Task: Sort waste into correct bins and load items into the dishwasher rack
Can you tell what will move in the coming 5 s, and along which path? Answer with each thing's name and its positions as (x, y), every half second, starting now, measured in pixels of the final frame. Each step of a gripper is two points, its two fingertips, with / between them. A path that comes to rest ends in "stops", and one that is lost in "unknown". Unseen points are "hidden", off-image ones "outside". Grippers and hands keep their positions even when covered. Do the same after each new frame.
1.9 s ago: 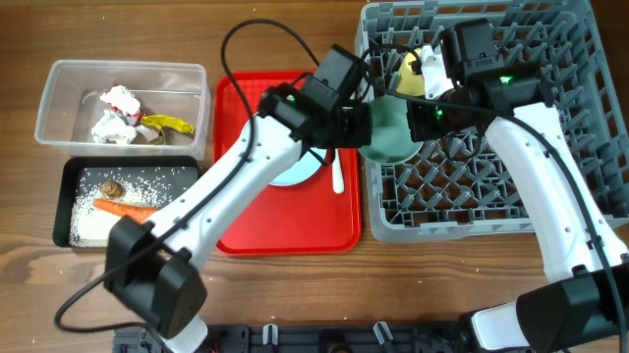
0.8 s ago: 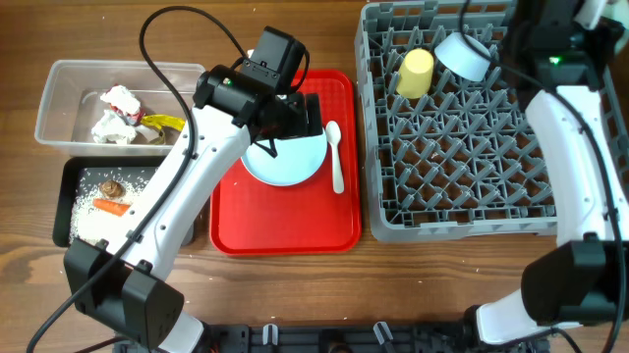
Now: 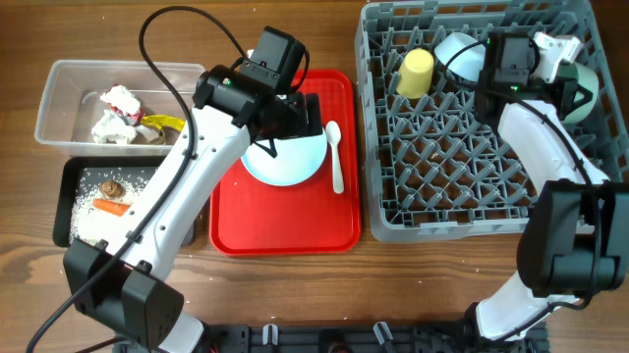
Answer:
green bowl: (576, 93) (546, 95) (525, 102) hidden hidden hidden (487, 118) stops
robot's right gripper: (590, 95)/(591, 95) (558, 99)/(558, 99) (536, 112)/(537, 112) (487, 130)/(535, 123) (436, 109)/(483, 107) (394, 134)/(394, 134) (385, 171)/(385, 171) (360, 167)/(372, 169) (347, 159)/(363, 161) (353, 156)/(366, 158) (354, 160)/(364, 162)

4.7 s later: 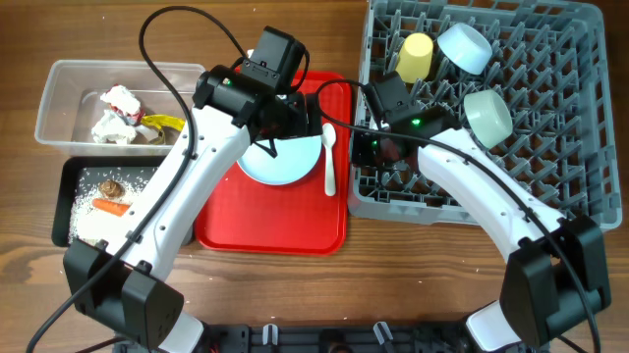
robot's left gripper: (261, 127)/(312, 121) (261, 127)/(312, 121) (261, 127)/(312, 121) (261, 127)/(312, 121) (261, 127)/(312, 121) (261, 126)/(313, 120) (145, 126)/(196, 98) (113, 133)/(160, 99) stops
robot's right gripper: (354, 155)/(364, 157) (354, 160)/(364, 162) (359, 164)/(369, 165) (360, 164)/(370, 165) (362, 164)/(374, 166) (343, 135)/(379, 135) (311, 154)/(350, 147) (307, 166)/(341, 159) (313, 161)/(335, 156) (314, 152)/(334, 146) (314, 153)/(337, 146)

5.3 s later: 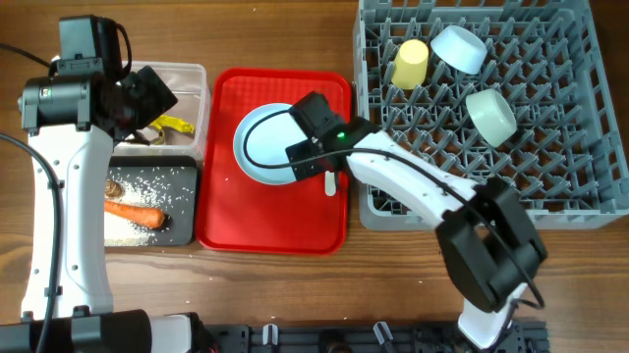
white plastic spoon: (329, 158) (329, 158) (329, 158) (328, 158) (325, 158) (323, 147) (358, 105) (446, 102) (437, 117) (434, 128) (434, 131)
robot's right gripper: (300, 160)/(341, 143) (306, 146)/(320, 143) (324, 162)/(333, 162) (323, 160)/(333, 159) (324, 157)/(328, 157) (320, 145)/(325, 145) (360, 100)/(366, 100) (442, 102)/(447, 102) (428, 122)/(432, 122) (428, 122)/(439, 121) (361, 91)/(406, 88)

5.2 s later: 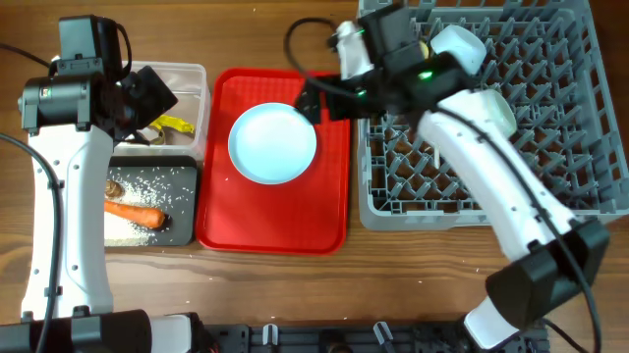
light blue plate: (272, 143) (272, 143) (276, 145) (276, 145) (275, 145) (274, 146) (293, 130) (397, 98) (478, 88) (479, 85) (475, 90)
robot's right gripper: (292, 108)/(334, 104) (297, 141)/(308, 142) (304, 148)/(314, 149) (314, 135)/(322, 135) (311, 140)/(323, 141) (313, 149)/(314, 149) (316, 124)/(316, 124) (444, 92)/(444, 92) (537, 81)/(538, 81) (523, 70)/(523, 70) (521, 72)/(521, 71)

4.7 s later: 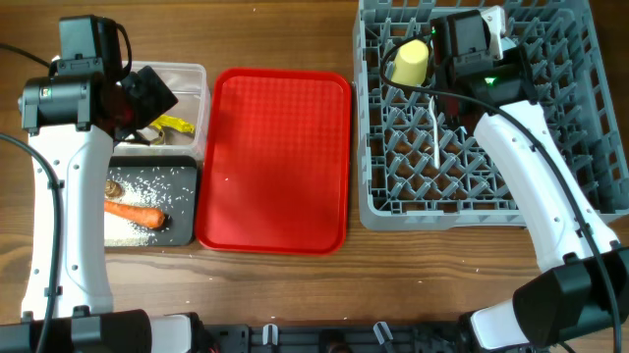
light blue plate: (476, 84) (474, 94) (470, 106) (468, 112) stops
robot's right gripper: (522, 68)/(522, 68) (516, 77)/(517, 77) (483, 82)/(486, 81) (445, 88)/(491, 76) (401, 97)/(403, 96) (289, 225)/(290, 224) (292, 249)/(299, 237) (306, 259)/(311, 246) (312, 258)/(315, 247) (322, 245)/(325, 235) (319, 257)/(327, 226)

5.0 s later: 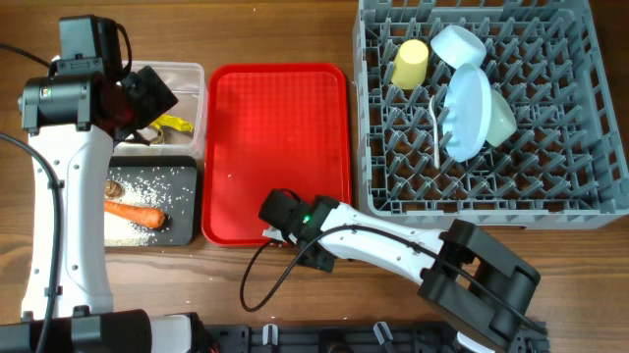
robot's right gripper: (319, 257)/(327, 226) (284, 253)/(296, 220) (318, 164)/(363, 126) (315, 164)/(358, 129) (319, 152)/(363, 113) (444, 155)/(524, 111) (438, 188)/(500, 164) (440, 179)/(495, 168) (434, 185)/(486, 176) stops

